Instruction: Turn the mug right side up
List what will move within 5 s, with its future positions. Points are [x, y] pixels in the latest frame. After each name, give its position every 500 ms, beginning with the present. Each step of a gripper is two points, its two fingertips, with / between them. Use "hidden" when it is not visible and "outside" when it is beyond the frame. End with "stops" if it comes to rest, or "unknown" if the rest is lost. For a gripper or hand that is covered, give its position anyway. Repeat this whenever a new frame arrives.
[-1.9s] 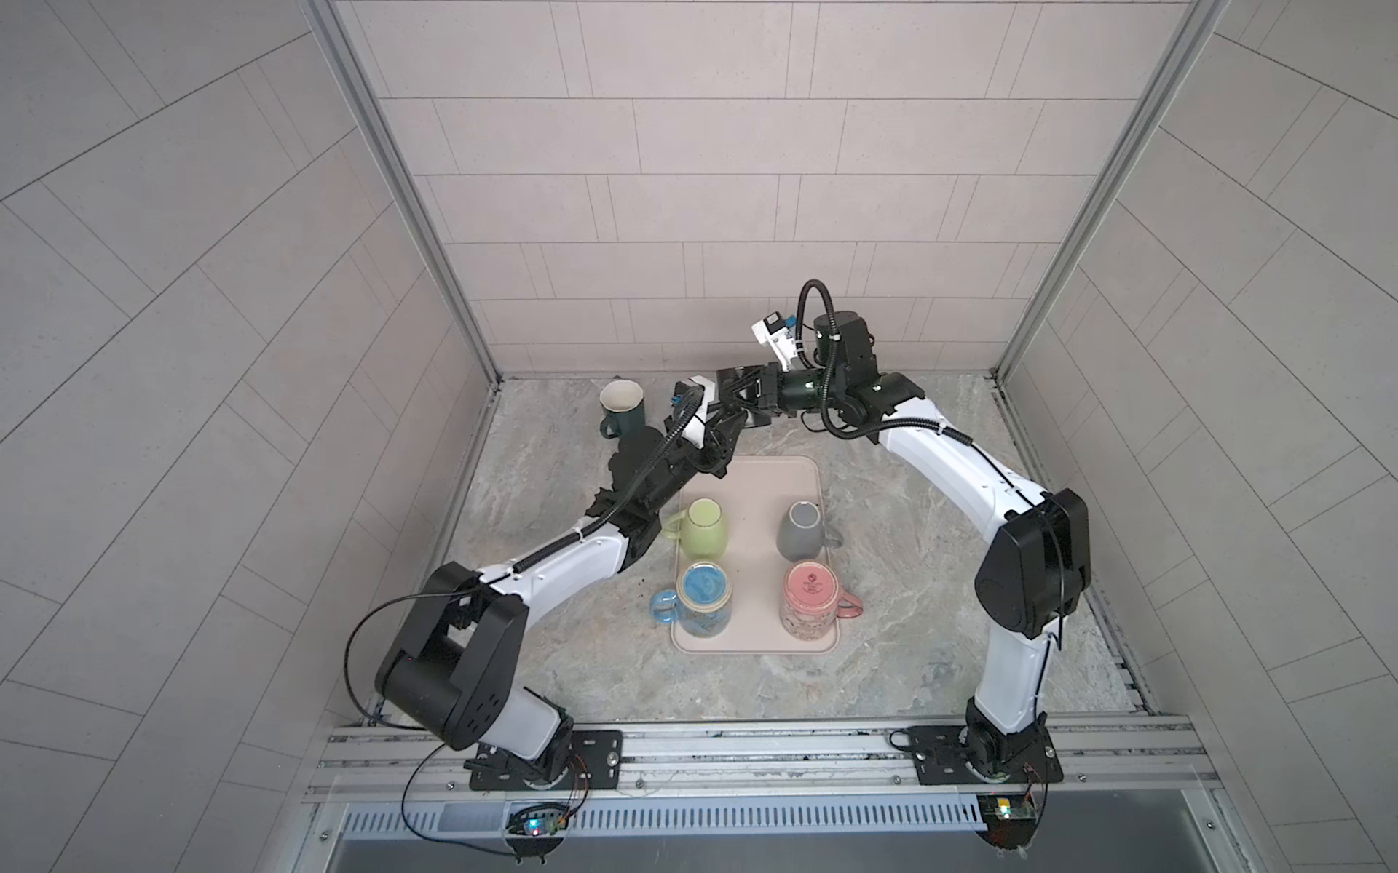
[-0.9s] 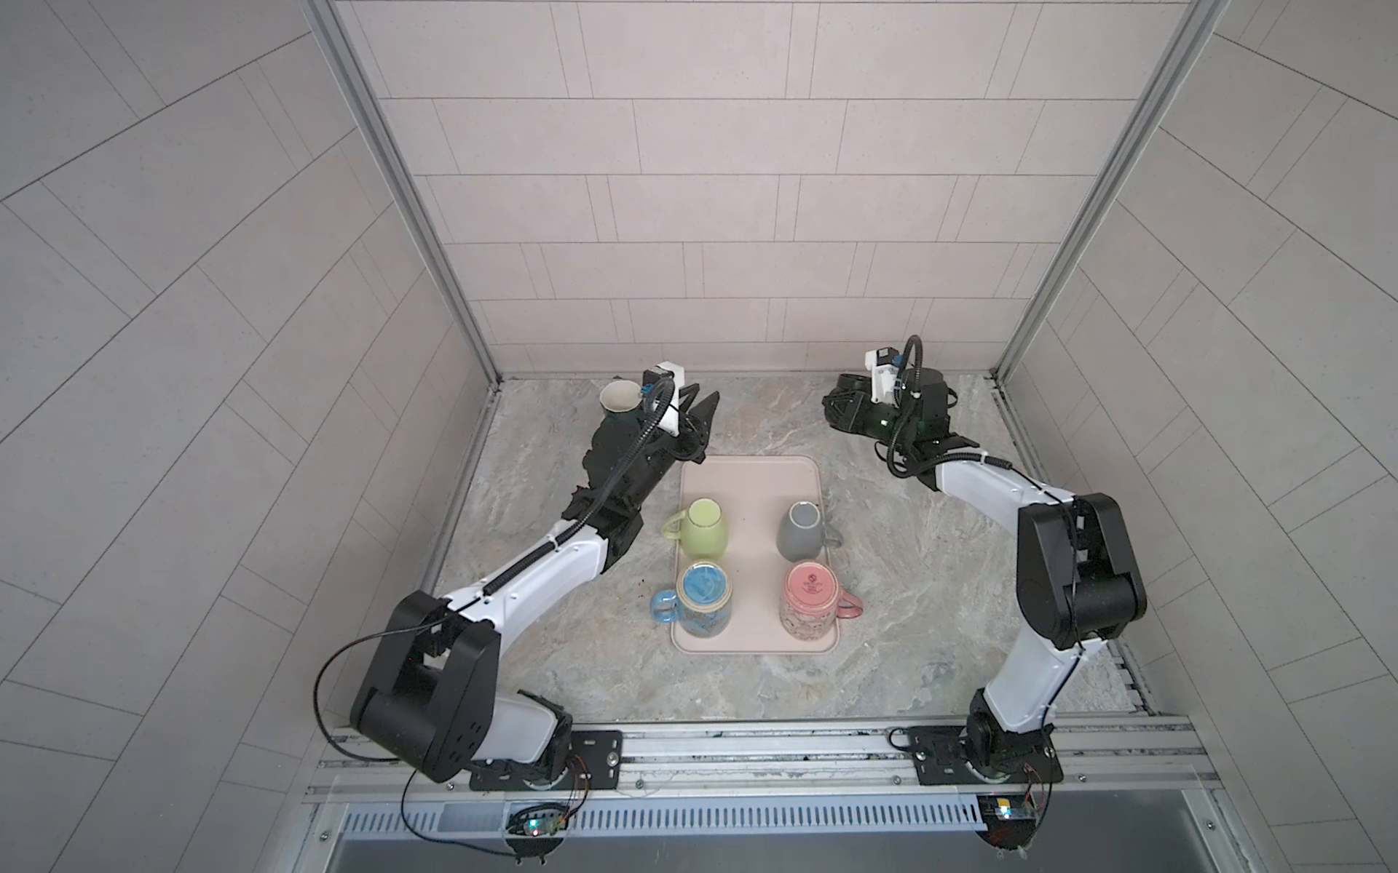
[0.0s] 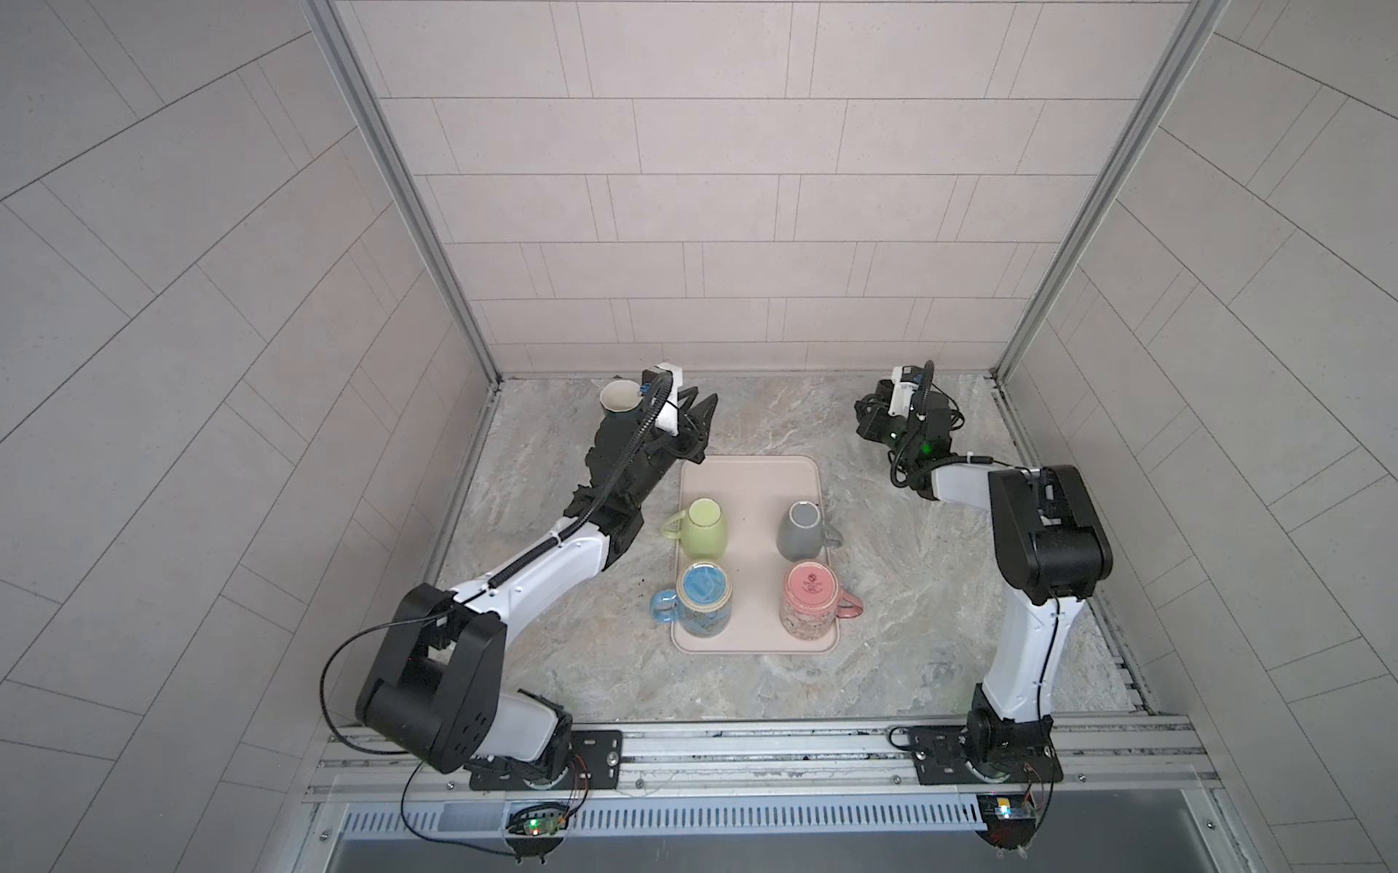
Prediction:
left gripper: [697, 386]/[719, 395] [695, 386]/[716, 395] [695, 384]/[716, 391] [695, 385]/[716, 391] [694, 389]/[716, 395] [688, 391]/[711, 398] [678, 392]/[701, 398] [639, 391]/[658, 388] [636, 404]/[649, 402] stops
right gripper: [856, 408]/[859, 402] [863, 417]/[865, 410] [865, 420]/[868, 412] [862, 424]/[872, 412] [857, 426]/[877, 413] [850, 427]/[872, 415] [841, 423]/[863, 412] [829, 404]/[844, 395] [853, 461]/[878, 486] [843, 477]/[862, 515] [835, 494]/[848, 539]

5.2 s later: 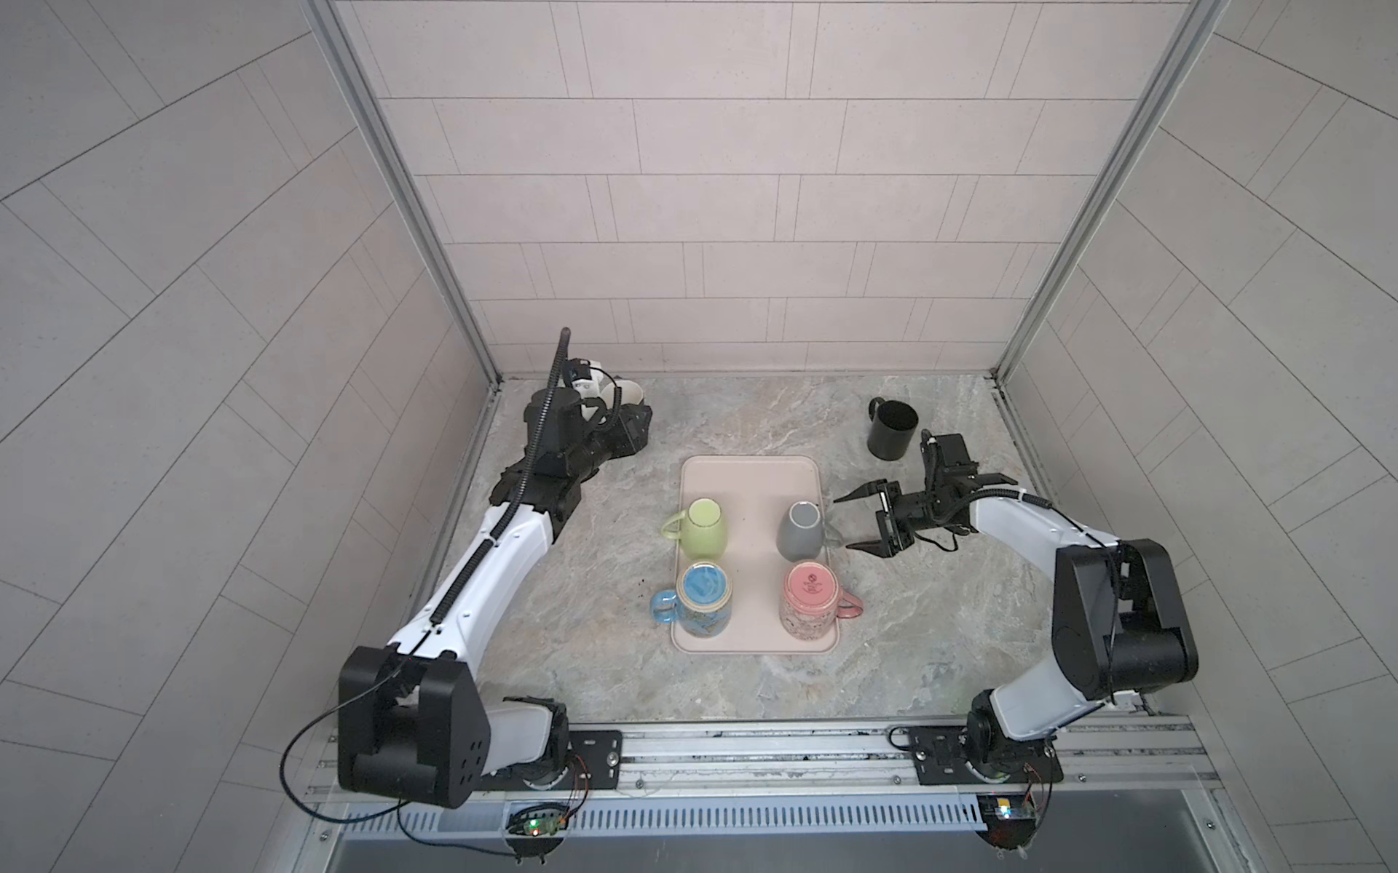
gray mug: [804, 530] [804, 530] [801, 530] [798, 530] [794, 534] [802, 542] [810, 528] [795, 458] [765, 443] [739, 426] [717, 413]
left gripper: [640, 406]/[653, 406] [638, 406]/[651, 406] [636, 406]/[650, 406] [636, 406]/[649, 406] [634, 406]/[647, 406] [633, 406]/[647, 406] [633, 406]/[647, 406] [629, 399]/[644, 402] [638, 369]/[655, 371] [666, 374]/[678, 384] [690, 380]/[698, 398]
right gripper: [832, 502]/[843, 546] [824, 504]/[832, 546] [819, 510]/[827, 544] [817, 516]/[822, 542] [814, 519]/[816, 533] [806, 516]/[809, 523] [797, 493]/[802, 498] [778, 421]/[780, 426] [727, 417]/[732, 421] [713, 428]/[717, 432] [701, 437]/[705, 441]

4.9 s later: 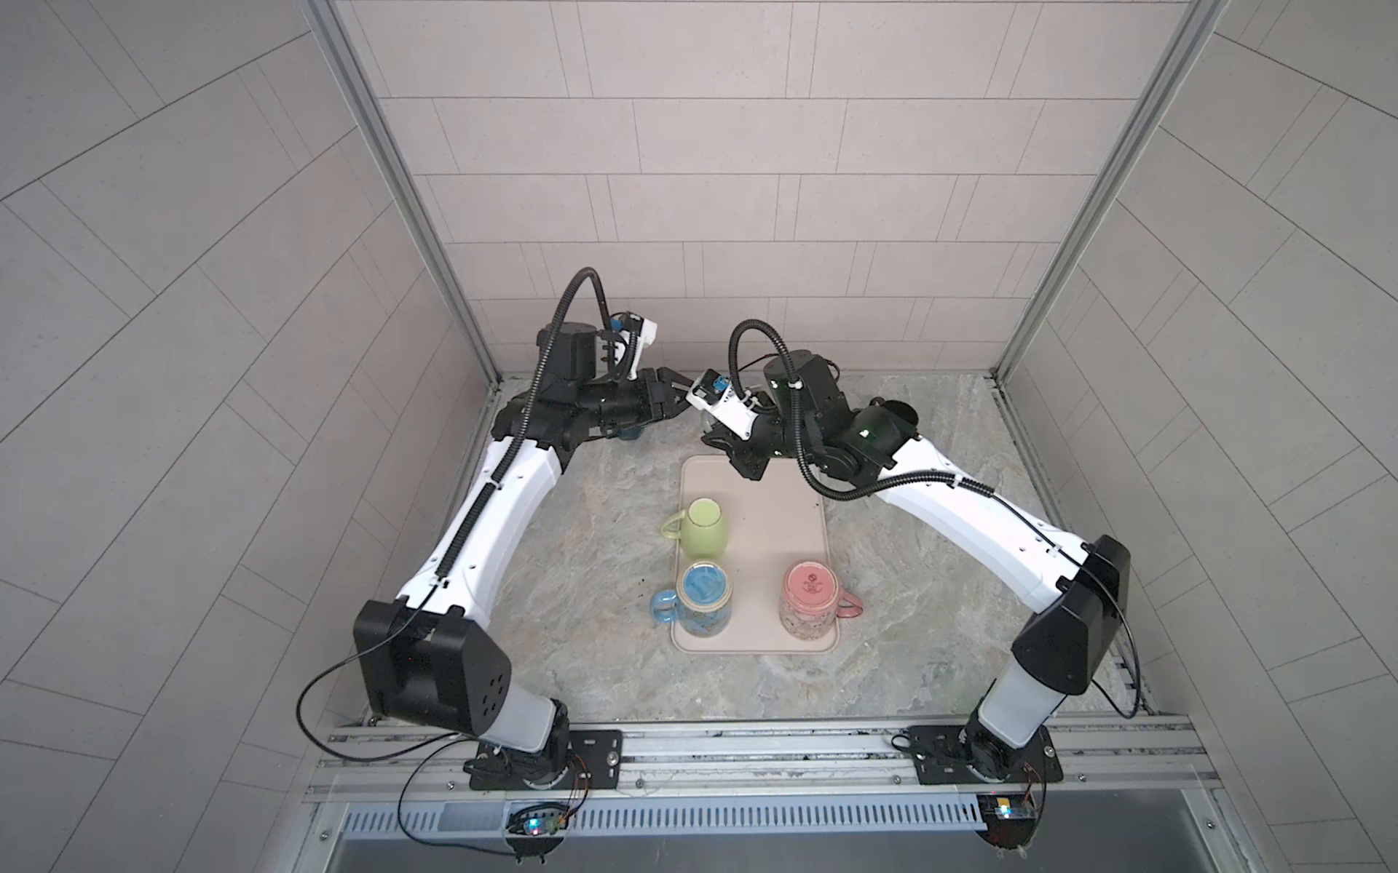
gray mug: [719, 412] [712, 414] [706, 416] [703, 417] [703, 415] [702, 411] [705, 402] [717, 395] [710, 393] [695, 401] [683, 410]
left gripper: [688, 378]/[697, 395] [696, 391]/[701, 411] [700, 403]/[702, 422] [699, 410]/[701, 422] [697, 411]/[699, 418] [693, 407]/[695, 413] [697, 400]/[699, 406] [709, 394]/[711, 401] [698, 388]/[700, 395] [686, 397]/[689, 402] [679, 409]/[684, 413]
right gripper: [701, 436]/[706, 441] [698, 439]/[703, 444] [696, 442]/[700, 446] [695, 443]/[699, 447] [694, 442]/[698, 445] [693, 437]/[698, 438] [699, 432]/[704, 422] [711, 423]/[722, 404] [737, 416]/[753, 403] [752, 419]/[770, 408] [760, 423]/[778, 412]

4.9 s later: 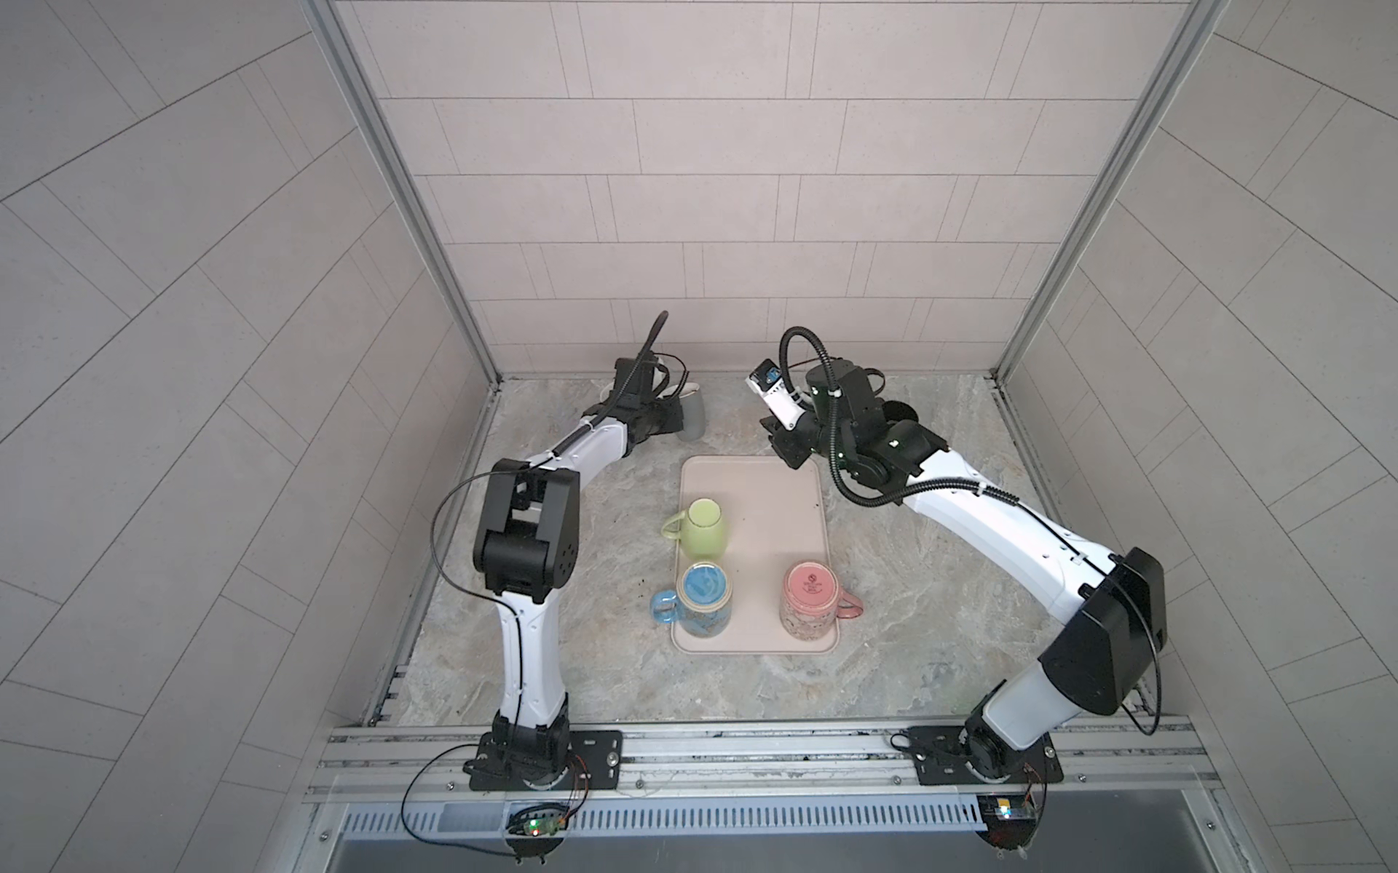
left gripper: [679, 408]/[684, 412] [678, 414]/[684, 415] [676, 417]/[684, 417] [670, 417]/[688, 418] [664, 417]/[691, 419] [661, 417]/[690, 422] [654, 416]/[682, 419] [633, 421]/[655, 430] [621, 450]/[620, 472] [633, 467]/[627, 492] [645, 478]/[640, 504]

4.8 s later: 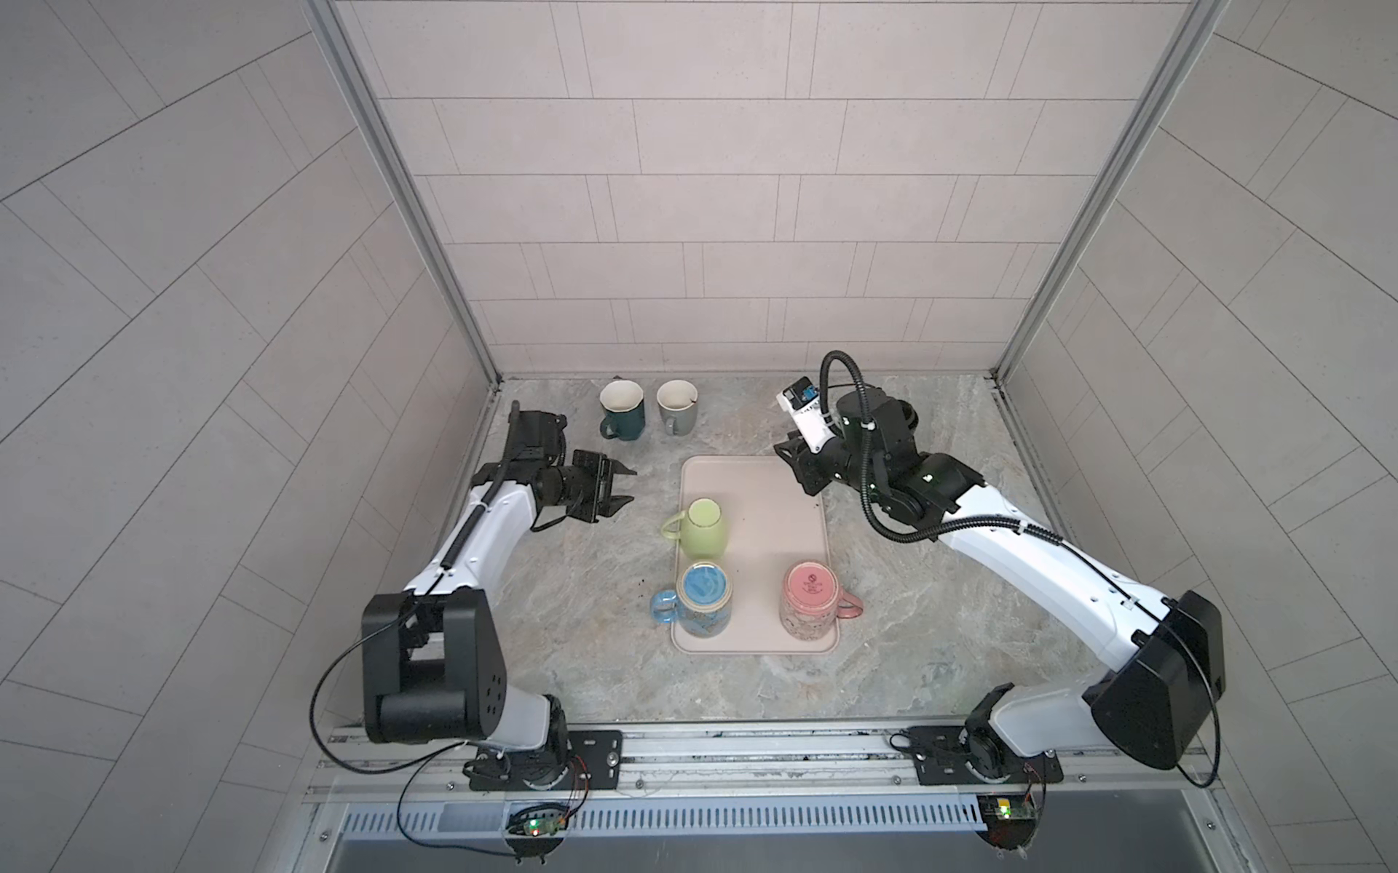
light green mug: [701, 528] [701, 528] [701, 528] [701, 528] [701, 528] [705, 528] [711, 533] [714, 522] [709, 491] [699, 465] [705, 447]
left gripper: [638, 474]/[633, 500] [655, 485]/[649, 511] [672, 495]/[664, 522] [683, 502]/[676, 529] [686, 508]/[682, 532] [690, 516]/[687, 529] [694, 519]/[692, 526] [696, 505]/[694, 512] [693, 474]/[691, 481] [703, 434]/[701, 440] [716, 415]/[714, 422]

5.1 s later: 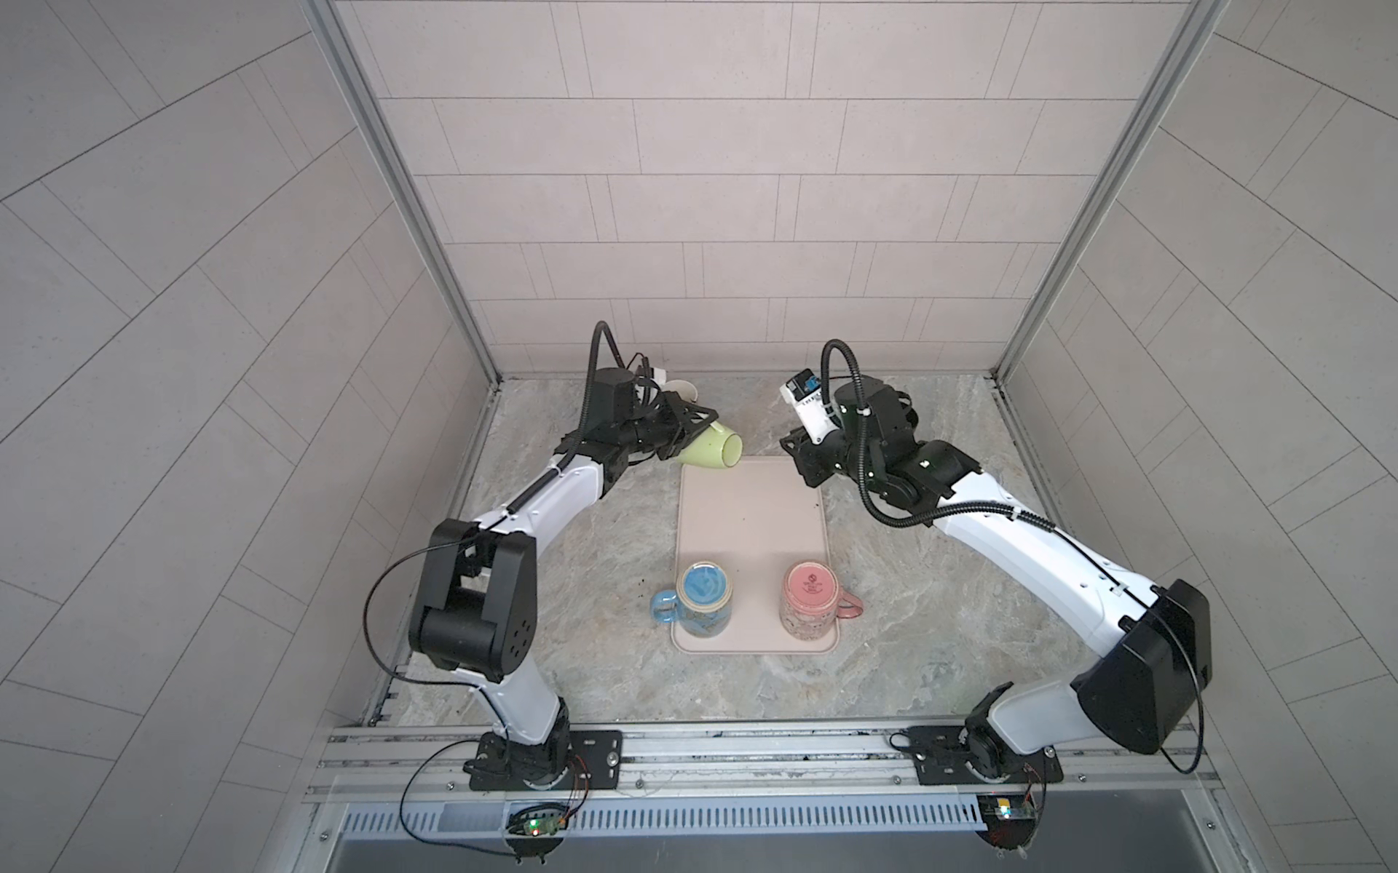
light green mug: [708, 443] [724, 439] [728, 434] [732, 430] [738, 432] [737, 431] [733, 429] [730, 426] [730, 427] [740, 433] [743, 426]
left gripper: [719, 412]/[716, 419] [745, 429]/[743, 435] [750, 433]/[748, 438] [754, 435]/[752, 439] [757, 437]/[755, 442] [752, 439]/[751, 443] [744, 437]/[746, 443] [736, 434]/[743, 443] [731, 429]/[745, 447] [723, 417]/[737, 450] [698, 399]/[711, 426]
right gripper: [778, 443]/[795, 430] [774, 412]/[791, 399] [752, 416]/[771, 400] [736, 417]/[755, 399] [730, 415]/[746, 399] [729, 415]/[741, 402] [727, 415]/[734, 407] [725, 415]/[730, 411] [727, 417]/[731, 412] [741, 418]/[745, 414] [748, 412]/[753, 408]

